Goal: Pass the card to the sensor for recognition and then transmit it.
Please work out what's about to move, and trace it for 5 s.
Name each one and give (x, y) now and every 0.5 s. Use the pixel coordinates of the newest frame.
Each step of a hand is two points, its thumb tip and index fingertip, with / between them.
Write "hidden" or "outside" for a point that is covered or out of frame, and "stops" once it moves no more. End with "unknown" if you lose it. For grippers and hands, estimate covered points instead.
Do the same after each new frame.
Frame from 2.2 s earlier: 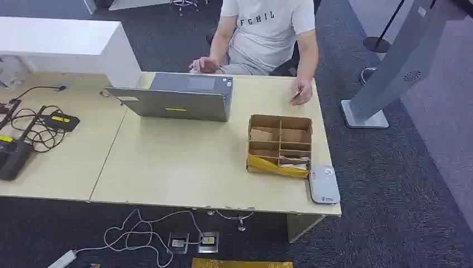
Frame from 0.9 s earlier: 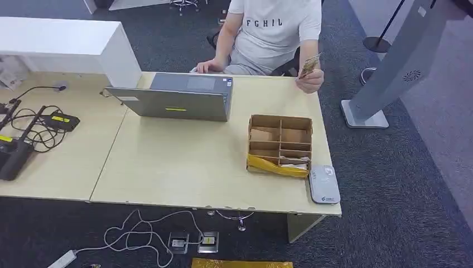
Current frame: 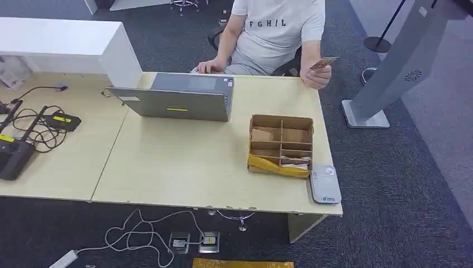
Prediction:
gold card: (324, 63) (327, 70) (326, 68) (326, 72) (331, 72) (334, 75) (344, 84) (358, 93) (369, 111) (376, 111) (372, 111)
robot hand: outside outside outside outside outside (419, 100)/(420, 55) (401, 108)/(402, 62) (390, 112)/(393, 70) (381, 117)/(386, 82) (376, 116)/(375, 98) (372, 116)/(370, 107)
human hand on the right: (314, 70)/(319, 69) (319, 70)/(323, 73) (321, 69)/(324, 72) (321, 70)/(325, 73) (325, 70)/(328, 74) (330, 73)/(331, 78) (345, 81)/(341, 87) (358, 88)/(353, 94) (369, 105)/(363, 112) (375, 106)/(369, 113) (345, 91)/(339, 97)

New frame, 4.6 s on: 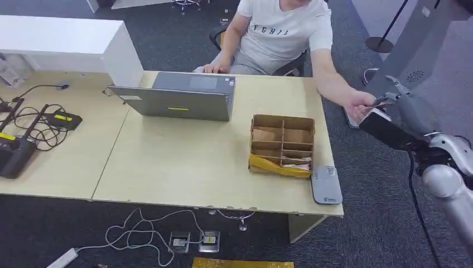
gold card: (374, 108) (371, 112) (362, 130) (354, 154) (340, 171) (324, 177) (323, 176) (362, 152) (408, 121) (399, 107) (368, 103)
robot hand: (374, 114)/(372, 104) (371, 117)/(369, 108) (362, 135)/(359, 129) (354, 158)/(351, 152) (340, 175)/(336, 168) (324, 180)/(320, 174) (323, 179)/(318, 173) (363, 155)/(360, 148) (409, 125)/(403, 117) (400, 113)/(391, 104) (368, 110)/(359, 100)
human hand on the right: (375, 101)/(369, 110) (334, 88)/(328, 93) (250, 61)/(248, 65) (246, 62)/(245, 67) (244, 63)/(244, 68) (244, 63)/(244, 68) (243, 63)/(243, 67) (245, 62)/(244, 66) (246, 60)/(245, 65) (268, 63)/(265, 67) (297, 69)/(297, 76)

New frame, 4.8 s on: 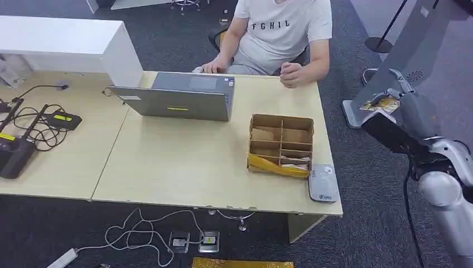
gold card: (380, 104) (354, 101) (324, 94) (290, 84) (267, 80) (262, 85) (263, 80) (262, 83) (261, 86) stops
robot hand: (381, 111)/(372, 101) (354, 108)/(345, 99) (340, 108)/(334, 98) (346, 113)/(346, 99) (357, 123)/(362, 99) (375, 141)/(386, 98) (364, 170)/(378, 123) (347, 171)/(360, 128) (330, 171)/(341, 134) (317, 172)/(327, 135) (309, 172)/(319, 132)
human hand on the right: (286, 65)/(282, 70) (310, 74)/(314, 83) (313, 79)/(319, 88) (284, 77)/(284, 82) (264, 78)/(261, 81) (258, 81)/(257, 87) (260, 78)/(259, 82) (260, 80)/(257, 85) (259, 82)/(254, 87) stops

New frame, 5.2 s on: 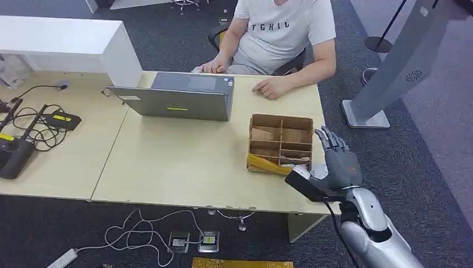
robot hand: (305, 172)/(316, 130) (301, 174)/(310, 133) (295, 177)/(303, 136) (287, 180)/(295, 138) (289, 177)/(296, 135) (290, 173)/(296, 132) (296, 168)/(303, 129) (308, 161)/(318, 126) (318, 157)/(330, 124) (313, 162)/(328, 129) (299, 168)/(315, 136)

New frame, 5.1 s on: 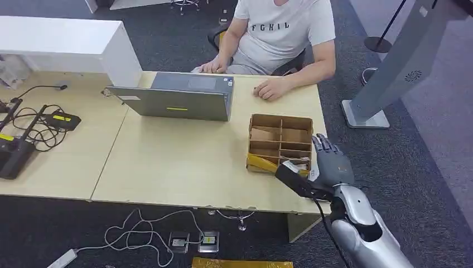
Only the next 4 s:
robot hand: (296, 169)/(312, 137) (285, 173)/(299, 140) (279, 173)/(292, 139) (277, 172)/(290, 139) (281, 172)/(291, 141) (287, 172)/(291, 151) (286, 171)/(288, 162) stops

